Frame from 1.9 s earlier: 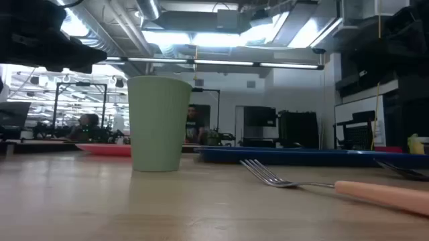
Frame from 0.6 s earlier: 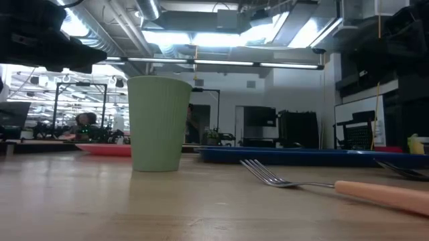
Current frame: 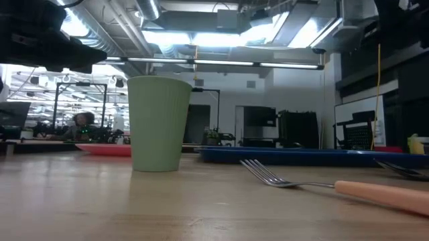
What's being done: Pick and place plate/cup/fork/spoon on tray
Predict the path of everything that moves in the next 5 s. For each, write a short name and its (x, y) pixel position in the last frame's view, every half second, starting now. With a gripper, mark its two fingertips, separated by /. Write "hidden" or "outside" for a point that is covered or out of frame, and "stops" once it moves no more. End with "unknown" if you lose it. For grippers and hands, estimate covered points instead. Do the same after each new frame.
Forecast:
metal spoon: (414, 173) (414, 173) (414, 173) (414, 173) (414, 173) (414, 173) (414, 173) (414, 173) (402, 146) (382, 101) (361, 75)
robot's left gripper: (106, 56)/(104, 56) (106, 56)/(104, 56) (109, 40)/(107, 40) (93, 0)/outside (98, 18)/(96, 17) (101, 23)/(99, 22) (101, 24)/(99, 22) (102, 24)/(100, 23) (104, 26)/(102, 25) (105, 31)/(103, 30) (105, 36)/(103, 35)
robot's right gripper: outside outside outside outside outside outside outside outside outside outside (329, 27)/(329, 27)

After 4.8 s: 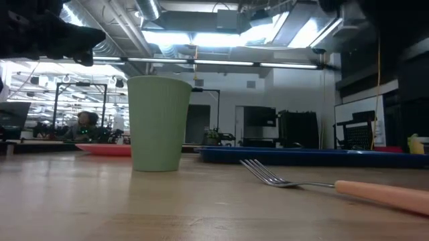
metal spoon: (370, 74) (347, 77) (333, 92) (351, 144) (361, 150) (361, 150) (360, 150) (360, 150) (359, 150) (358, 152) (357, 153)
robot's right gripper: (381, 68)/(381, 68) (303, 33)/(303, 33) (323, 106)/(323, 106) (351, 149)/(351, 149) (360, 158)/(362, 158) (358, 156)/(360, 156) (358, 157)/(360, 156) (354, 156)/(356, 156) (357, 156)/(358, 156) (355, 156)/(359, 155) (339, 157)/(343, 157)

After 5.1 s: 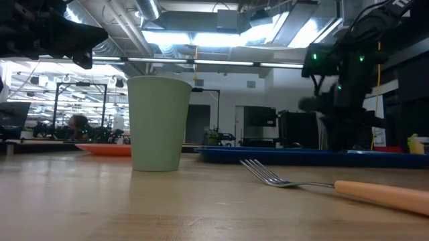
robot's left gripper: (108, 35)/(106, 34) (108, 36)/(107, 35) (109, 38)/(108, 36) (102, 37)/(100, 34) (91, 29)/(88, 26) stops
robot's right gripper: (325, 154)/(329, 155) (262, 68)/(263, 73) outside outside (251, 64)/(261, 71) (349, 125)/(358, 126) (317, 78)/(332, 88) (264, 49)/(282, 63) (282, 62)/(313, 84) (244, 38)/(279, 65) (363, 160)/(388, 162)

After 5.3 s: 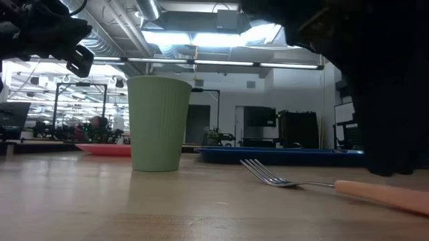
fork with peach handle: (349, 187) (349, 187) (352, 188) (308, 117) (293, 65) (347, 123) (350, 145) (345, 148) (344, 152) stops
robot's left gripper: (91, 29)/(88, 26) (91, 29)/(88, 26) (91, 29)/(88, 26) (91, 29)/(88, 26) (91, 33)/(88, 30) (93, 34)/(91, 31) (93, 34)/(91, 31) (93, 34)/(91, 31) (93, 34)/(91, 31) (93, 36)/(90, 33) (102, 38)/(100, 36)
robot's right gripper: (367, 175)/(386, 175) (366, 177)/(385, 176) (384, 226)/(402, 224) (295, 86)/(302, 86) (286, 60)/(290, 59) (342, 140)/(347, 140) (343, 151)/(348, 151) (343, 152)/(352, 152) (304, 134)/(312, 135) (219, 2)/(219, 11) outside

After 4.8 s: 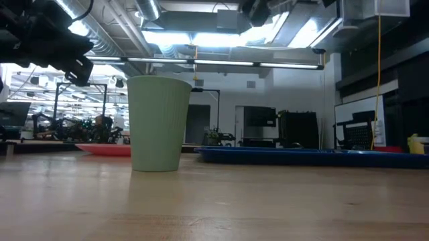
robot's left gripper: (92, 46)/(90, 43) (100, 16)/(98, 14) (103, 10)/(102, 8) (104, 11)/(103, 9) (105, 13)/(104, 10) outside (119, 4)/(120, 4) (126, 44)/(126, 44) (114, 76)/(114, 76) (110, 98)/(110, 98) (113, 131)/(113, 132)
robot's right gripper: outside outside outside/(346, 11) (363, 20)/(352, 28) (357, 79)/(348, 85) (356, 85)/(348, 90) stops

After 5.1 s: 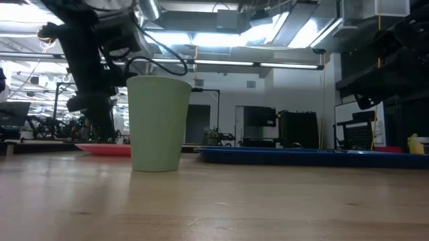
red plate: (123, 149) (123, 149) (123, 149) (123, 149) (123, 149) (123, 149) (125, 148) (135, 141) (161, 125) (228, 112) (258, 125)
robot's left gripper: (114, 135)/(114, 136) (114, 137)/(114, 138) (118, 128)/(118, 129) (128, 125)/(125, 127) (124, 126)/(122, 131) (115, 138)/(112, 143) (114, 142)/(112, 147) (116, 148)/(115, 153) (158, 109)/(159, 109) (221, 100)/(221, 100) (246, 115)/(246, 116)
robot's right gripper: (356, 84)/(348, 89) (356, 84)/(348, 90) (356, 84)/(348, 90) (356, 84)/(348, 90) (357, 83)/(350, 89) (358, 83)/(350, 89) (358, 84)/(350, 89) (358, 83)/(350, 88) (358, 83)/(350, 88) (361, 72)/(353, 79) (383, 30)/(370, 40)

